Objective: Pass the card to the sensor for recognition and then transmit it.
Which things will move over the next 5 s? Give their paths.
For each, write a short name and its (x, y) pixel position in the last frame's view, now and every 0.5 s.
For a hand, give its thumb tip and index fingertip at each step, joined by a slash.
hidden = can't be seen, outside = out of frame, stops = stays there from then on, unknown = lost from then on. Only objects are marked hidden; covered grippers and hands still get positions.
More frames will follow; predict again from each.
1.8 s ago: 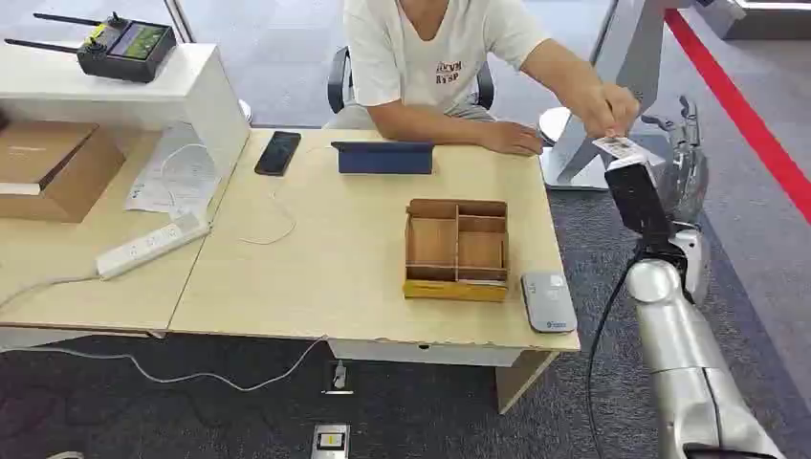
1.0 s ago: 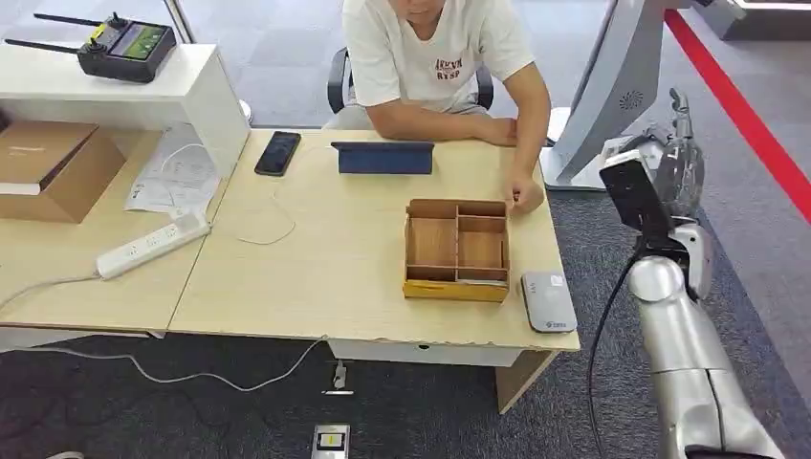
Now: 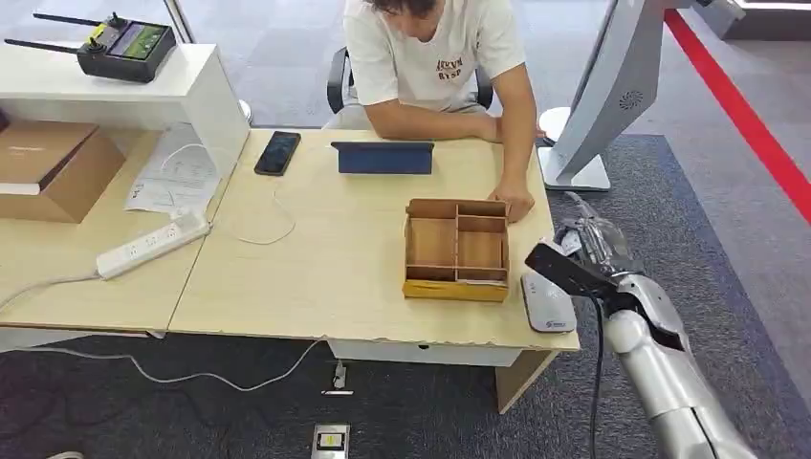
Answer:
white ID card: (566, 246) (557, 262) (548, 278) (550, 284) (550, 283) (555, 227) (548, 156) (542, 116) (534, 128) (514, 148) (493, 168)
five-fingered robot hand: (558, 238)/(563, 228) (549, 255)/(555, 244) (541, 271)/(548, 261) (547, 275)/(553, 265) (548, 274)/(554, 264) (547, 219)/(554, 208) (539, 147)/(546, 135) (530, 105)/(542, 90) (520, 132)/(536, 107) (507, 197)/(515, 152) (493, 261)/(493, 196)
human hand on the left: (530, 128)/(546, 134) (530, 128)/(546, 134) (530, 128)/(546, 134) (530, 128)/(546, 134) (530, 128)/(546, 134) (530, 128)/(545, 134) (528, 129)/(543, 137) (527, 128)/(541, 139) (514, 126)/(528, 137) (483, 123)/(497, 133) (452, 121)/(466, 129)
human hand on the right: (490, 200)/(507, 221) (490, 200)/(507, 221) (490, 200)/(507, 221) (490, 200)/(507, 221) (490, 200)/(507, 221) (497, 198)/(508, 218) (507, 146)/(519, 158) (516, 109)/(530, 118) (517, 125)/(531, 136) (513, 160)/(525, 167) (509, 195)/(519, 199)

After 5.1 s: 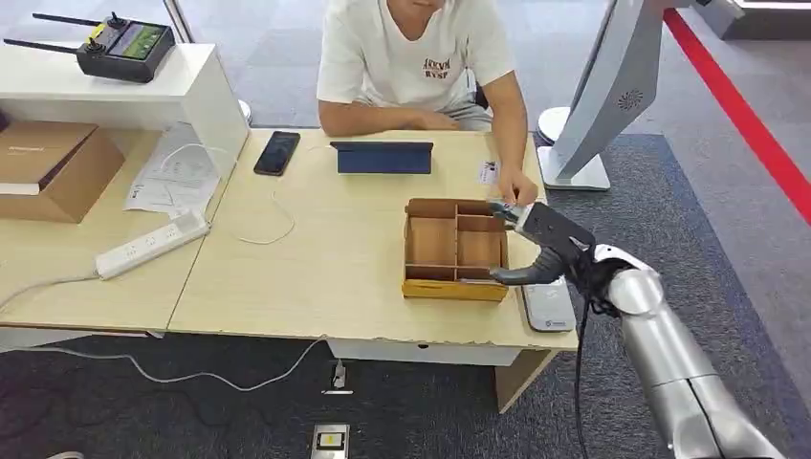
yellow card: (480, 283) (480, 283) (480, 283) (480, 283) (480, 283) (480, 283) (480, 283) (479, 285) (478, 282) (477, 241) (476, 191)
five-fingered robot hand: (490, 274)/(489, 205) (482, 278)/(488, 222) (474, 282)/(487, 238) (471, 288)/(484, 243) (474, 294)/(481, 241) (476, 301)/(477, 239) (475, 301)/(474, 239) (475, 295)/(472, 274) (475, 292)/(473, 280) (480, 246)/(477, 233) (487, 189)/(480, 176)
human hand on the left: (446, 120)/(460, 128) (440, 121)/(454, 128) (434, 122)/(447, 128) (430, 121)/(443, 128) (428, 121)/(441, 128) (425, 121)/(439, 128) stops

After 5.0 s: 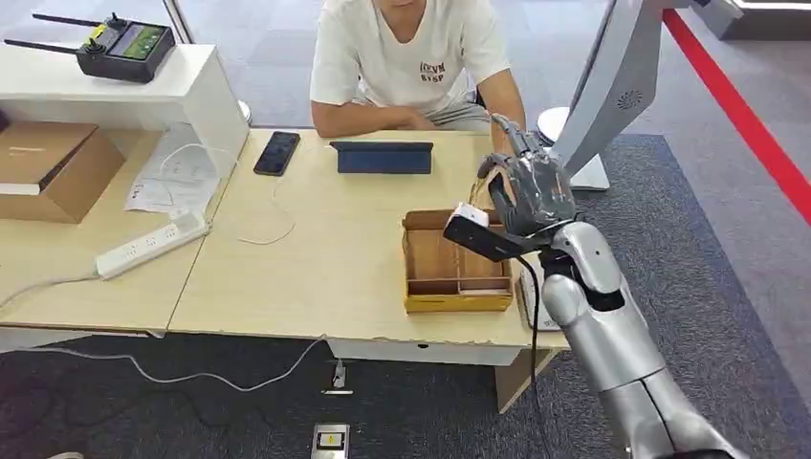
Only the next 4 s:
white ID card: (489, 172) hidden hidden (489, 172) (489, 172) (489, 172) (489, 172) (484, 166) (461, 161)
yellow card: (476, 191) (478, 164) (479, 174) (487, 157) (488, 161) (489, 166) (489, 167) (480, 143) (450, 143)
five-fingered robot hand: (487, 189)/(480, 176) (483, 157)/(476, 143) (480, 176)/(478, 162) (474, 189)/(478, 133) (591, 170)/(602, 106) (708, 152)/(726, 79) outside (776, 287)/(809, 279) (732, 368)/(773, 370)
human hand on the left: (422, 120)/(435, 128) (422, 120)/(435, 128) (421, 120)/(433, 128) (419, 120)/(432, 128) (423, 120)/(436, 128) (427, 120)/(439, 128) (466, 110)/(473, 122) (474, 126)/(471, 137) (457, 134)/(450, 145)
human hand on the right: (502, 203)/(511, 210) (503, 207)/(513, 218) (471, 172)/(479, 177) (483, 150)/(494, 155) (488, 173)/(499, 177) (493, 196)/(504, 200) (508, 208)/(516, 213) stops

